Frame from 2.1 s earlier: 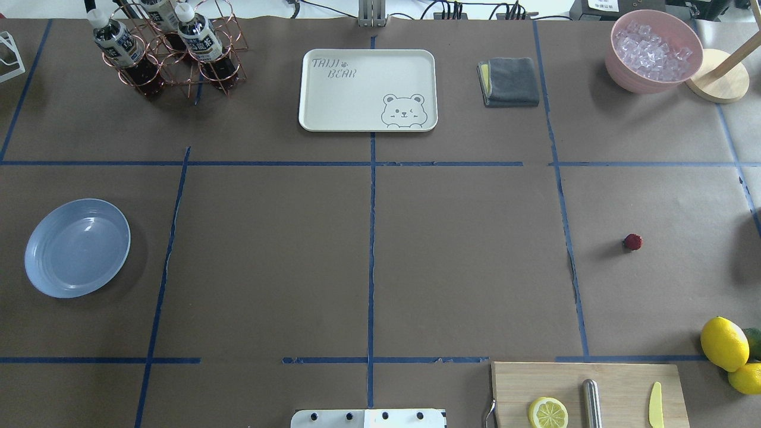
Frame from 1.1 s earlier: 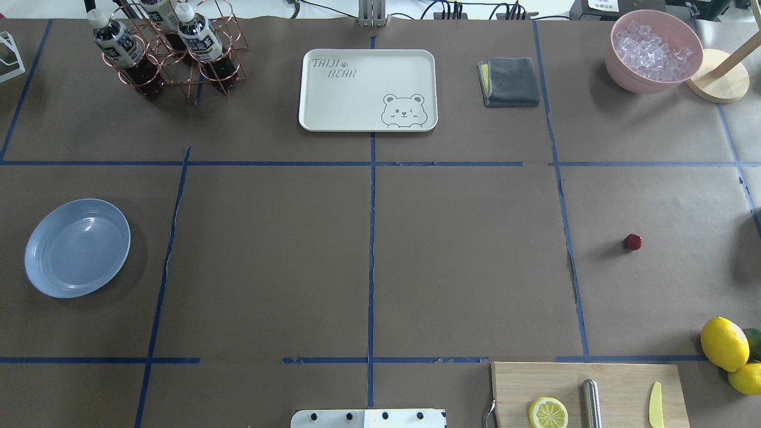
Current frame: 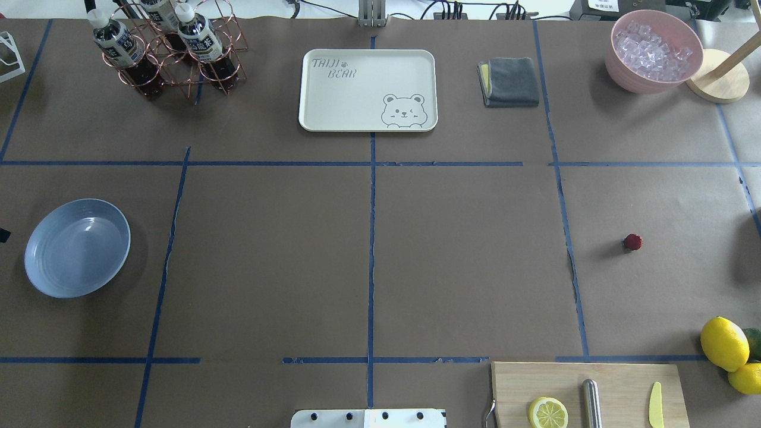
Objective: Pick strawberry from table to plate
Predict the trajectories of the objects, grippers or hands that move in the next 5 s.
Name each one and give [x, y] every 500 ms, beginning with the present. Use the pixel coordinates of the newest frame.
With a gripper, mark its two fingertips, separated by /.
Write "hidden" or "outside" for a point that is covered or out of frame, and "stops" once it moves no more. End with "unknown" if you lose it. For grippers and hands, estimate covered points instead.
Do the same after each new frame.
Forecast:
blue plate: [77, 247] [77, 247] [90, 241] [116, 228] [142, 216] [253, 206] [359, 229] [373, 236] stops
robot's left gripper: outside/[7, 237] [5, 234]/[37, 241] [17, 234]/[45, 241] [37, 242]/[39, 242] [79, 224]/[81, 224] [216, 214]/[218, 214] [312, 238]/[313, 237] [325, 245]/[327, 244] [322, 246]/[334, 243] [315, 235]/[350, 226] [314, 232]/[350, 222]
robot's right gripper: outside outside outside outside outside outside outside outside outside [698, 233]/[740, 233] [624, 248]/[667, 248]

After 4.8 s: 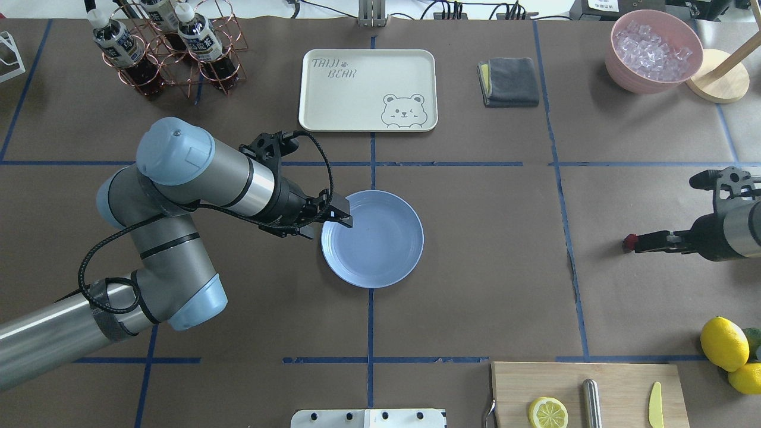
red strawberry: [633, 243] hidden hidden hidden hidden hidden [394, 248] hidden hidden hidden [372, 246]
robot's left gripper: [315, 234]/[350, 224] [314, 230]/[349, 220] [313, 230]/[349, 220] [314, 231]/[349, 221] [311, 229]/[346, 218] [271, 222]/[306, 210] [243, 228]/[281, 214] [241, 229]/[279, 215] [241, 229]/[279, 215] [239, 229]/[277, 215] [190, 228]/[228, 220]
robot's right gripper: [638, 246]/[681, 247] [610, 243]/[652, 242] [611, 243]/[652, 242] [622, 243]/[637, 243] [579, 233]/[593, 234] [464, 243]/[478, 247] [371, 244]/[385, 251] [363, 239]/[377, 246] [365, 244]/[378, 251] [357, 237]/[393, 255] [453, 217]/[495, 237]

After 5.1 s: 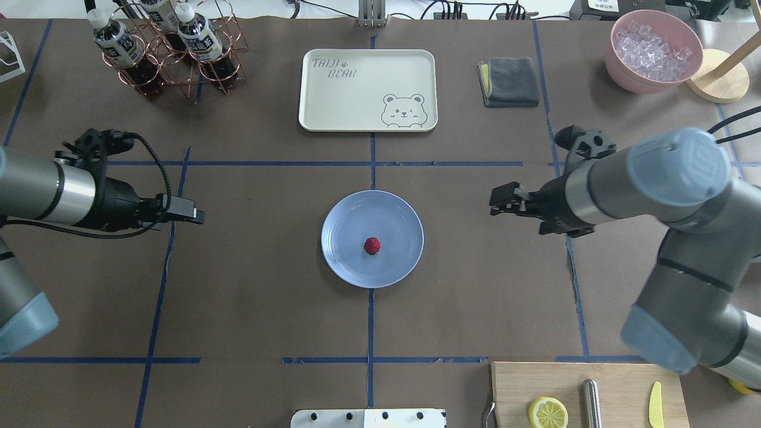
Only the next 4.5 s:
robot's left gripper: [161, 222]/[199, 217] [21, 192]/[62, 201] outside outside outside outside outside outside stops
robot's right gripper: [497, 210]/[541, 227] [680, 181]/[725, 186] outside outside stops

